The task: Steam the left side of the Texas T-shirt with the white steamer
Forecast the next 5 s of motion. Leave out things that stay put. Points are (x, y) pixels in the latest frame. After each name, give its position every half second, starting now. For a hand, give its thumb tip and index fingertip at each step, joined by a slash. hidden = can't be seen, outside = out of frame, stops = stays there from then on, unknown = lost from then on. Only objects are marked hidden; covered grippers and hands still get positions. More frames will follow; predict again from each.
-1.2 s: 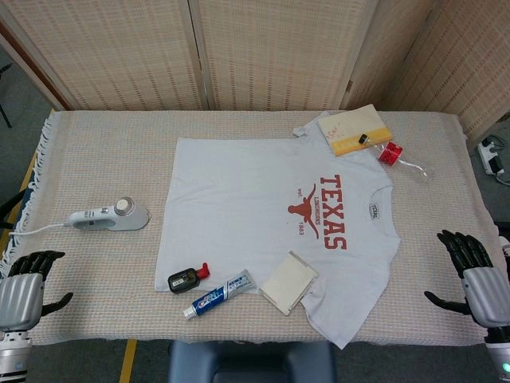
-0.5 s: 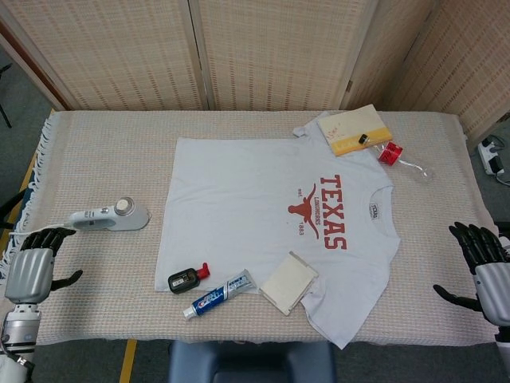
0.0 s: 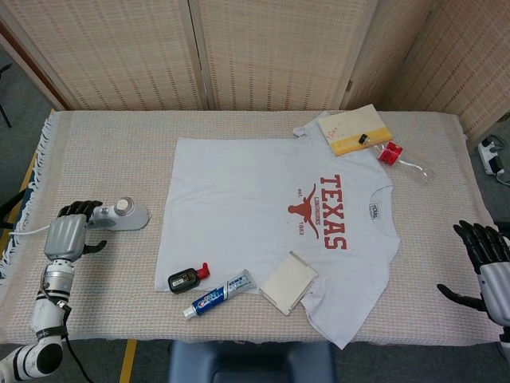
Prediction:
white handheld steamer: (113, 217) (113, 217) (113, 217) (116, 216) (122, 211) (156, 215) (194, 225) (196, 220) (173, 202) (166, 195) (208, 217)
left robot hand: (105, 242)/(102, 203) (104, 230)/(100, 199) (102, 222)/(98, 201) (107, 221)/(102, 205) (114, 217)/(108, 204) (144, 219)/(142, 205) (181, 227)/(183, 213) (186, 223)/(187, 209) (164, 207)/(162, 193) (158, 200)/(154, 187) (197, 220)/(199, 205)
right robot hand: (437, 285)/(454, 226) (435, 285)/(451, 226) (434, 285)/(449, 226) (415, 284)/(418, 233) (380, 277)/(363, 244) (355, 273)/(330, 251) (347, 276)/(323, 256) stops

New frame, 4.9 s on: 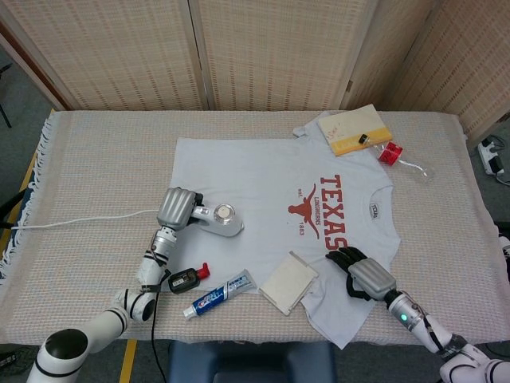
white handheld steamer: (210, 218) (202, 216) (166, 207) (191, 210) (202, 220) (190, 234) (184, 227) (187, 216) (181, 222) (155, 223) (123, 214)
left robot hand: (198, 220)/(200, 206) (190, 218)/(194, 203) (156, 211)/(155, 195) (180, 211)/(182, 196) (191, 222)/(194, 207) (178, 234)/(183, 220) (172, 227)/(177, 213) (176, 217)/(179, 202) (170, 223)/(173, 209) (143, 224)/(146, 210) (113, 217)/(112, 202)
right robot hand: (350, 275)/(326, 255) (350, 275)/(326, 255) (348, 275)/(324, 255) (348, 275)/(324, 255) (350, 275)/(326, 255) (350, 277)/(326, 257) (350, 276)/(326, 257) (351, 276)/(328, 256) (352, 276)/(328, 256) (352, 277)/(329, 257) (359, 275)/(336, 253)

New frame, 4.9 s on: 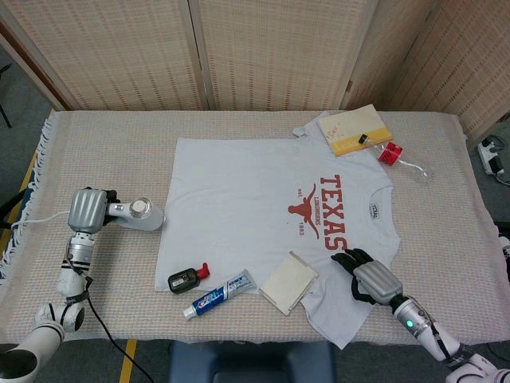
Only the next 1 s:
white handheld steamer: (128, 215) (102, 213) (108, 216)
left robot hand: (117, 217)/(119, 202) (95, 218)/(87, 203) (101, 221)/(87, 171)
right robot hand: (355, 277)/(331, 257) (371, 266)/(353, 235) (381, 276)/(383, 218)

